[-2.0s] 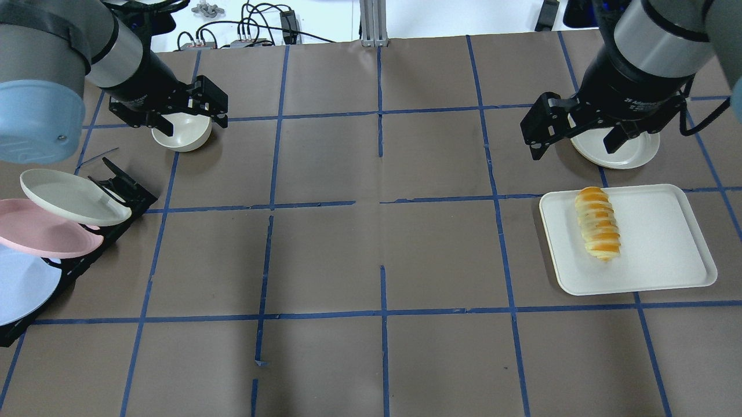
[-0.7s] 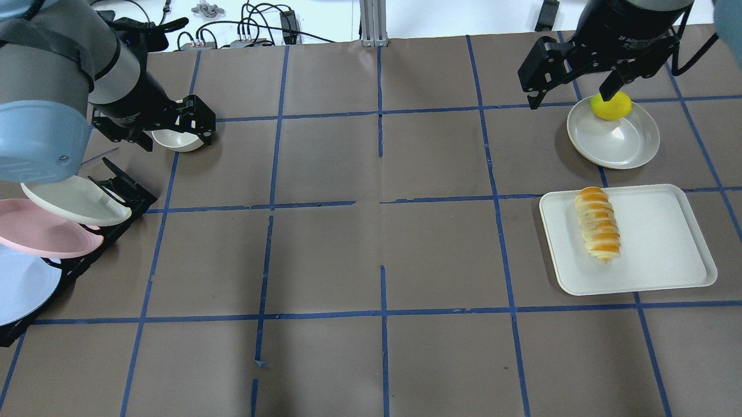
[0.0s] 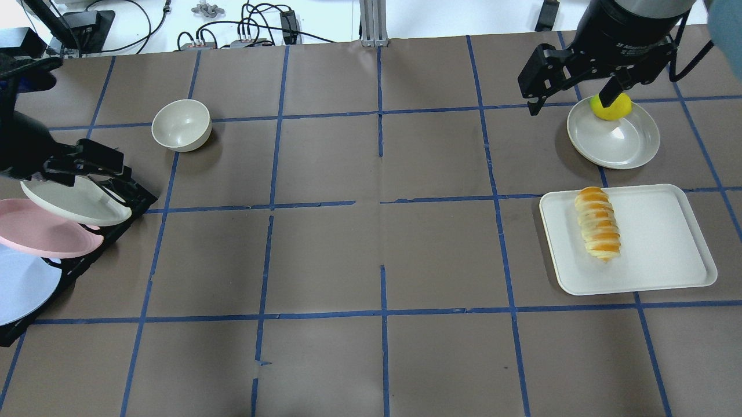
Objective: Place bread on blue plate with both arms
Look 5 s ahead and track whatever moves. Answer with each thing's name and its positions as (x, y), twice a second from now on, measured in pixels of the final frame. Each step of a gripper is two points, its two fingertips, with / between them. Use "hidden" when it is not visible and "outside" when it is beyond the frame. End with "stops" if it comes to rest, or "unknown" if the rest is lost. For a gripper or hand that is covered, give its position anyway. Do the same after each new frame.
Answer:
robot's left gripper: (76, 181)/(129, 176) (31, 215)/(77, 205) outside/(6, 218) outside outside outside outside outside outside outside outside
robot's right gripper: (534, 109)/(600, 102) (538, 118)/(602, 110) (577, 157)/(630, 152) (580, 193)/(626, 192) (571, 201)/(615, 201) (572, 191)/(617, 191) (585, 198)/(628, 202) (596, 203)/(638, 210) (585, 200)/(626, 207) (575, 207)/(616, 213) (572, 212)/(611, 218)

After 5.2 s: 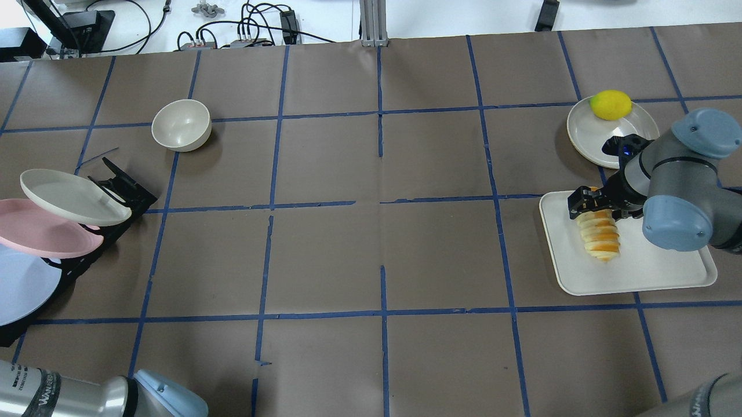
bread roll: (598, 222) (599, 219) (613, 210) (618, 206) (619, 202) (620, 189) (615, 166) (595, 149) (565, 154) (549, 157) (542, 155)
blue plate: (9, 281) (2, 261) (0, 244) (0, 227) (2, 209) (34, 191) (99, 172) (176, 153) (257, 130) (315, 126) (346, 145)
robot's left gripper: outside outside outside outside outside outside (68, 169)/(69, 168) (149, 154)/(150, 153) (231, 126)/(232, 125) (288, 120)/(289, 119) (312, 131)/(314, 131)
robot's right gripper: (576, 214)/(604, 218) (587, 213)/(595, 214) (596, 200)/(603, 201) (605, 197)/(613, 197) (597, 192)/(606, 193) (603, 177)/(612, 178) (597, 159)/(606, 159) (574, 135)/(583, 136) (548, 143)/(558, 143) (530, 147)/(539, 147) (527, 146)/(536, 146)

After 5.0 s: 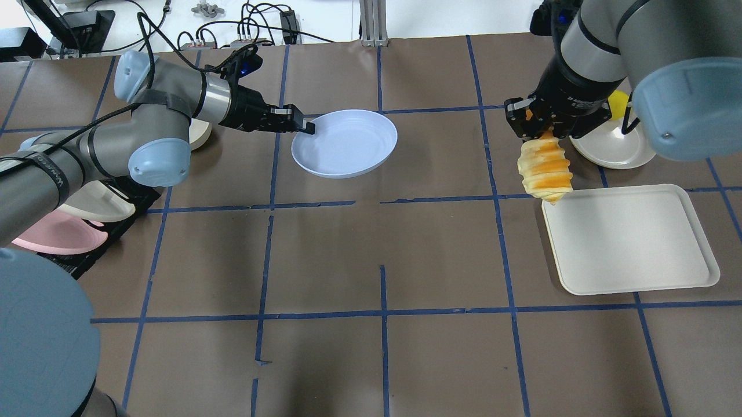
bread roll: (543, 154) (536, 171) (517, 176) (502, 180) (473, 190) (442, 198) (417, 196) (406, 197) (396, 207) (387, 212) (380, 212)
blue plate: (344, 144) (362, 162) (378, 193) (378, 209) stops
robot's left gripper: (311, 131)/(313, 130) (334, 146)/(335, 146) (349, 168)/(351, 168) (345, 175)/(352, 177) (313, 163)/(340, 168) (262, 160)/(293, 161) (195, 155)/(234, 152) (156, 142)/(201, 137) (175, 125)/(225, 117) (202, 138)/(250, 130) (197, 138)/(247, 130)
robot's right gripper: (528, 145)/(536, 145) (522, 163)/(531, 163) (507, 163)/(515, 163) (491, 167)/(499, 168) (467, 173)/(475, 173) (429, 184)/(436, 184) (412, 182)/(419, 182) (395, 183)/(402, 183) (392, 192)/(404, 193) (376, 191)/(417, 193) (375, 178)/(417, 180)

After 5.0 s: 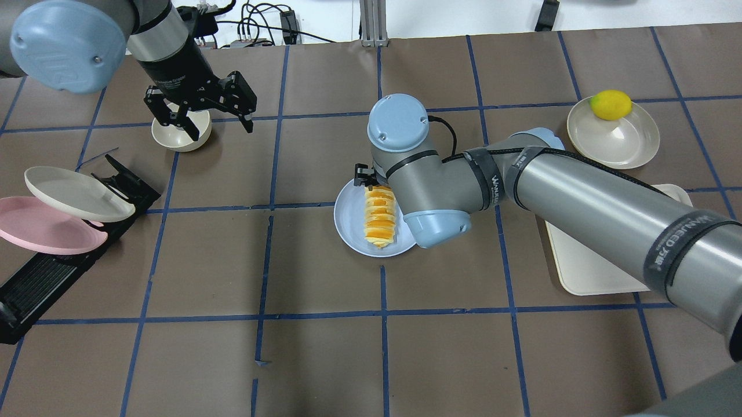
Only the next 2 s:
robot's left gripper: (198, 138)/(248, 130) (191, 140)/(242, 131) (184, 126)/(236, 118) (187, 130)/(238, 122) (187, 132)/(238, 124)
robot's right gripper: (374, 181)/(416, 183) (406, 153)/(451, 152) (465, 137)/(516, 132) (497, 126)/(557, 120) (500, 120)/(565, 116)

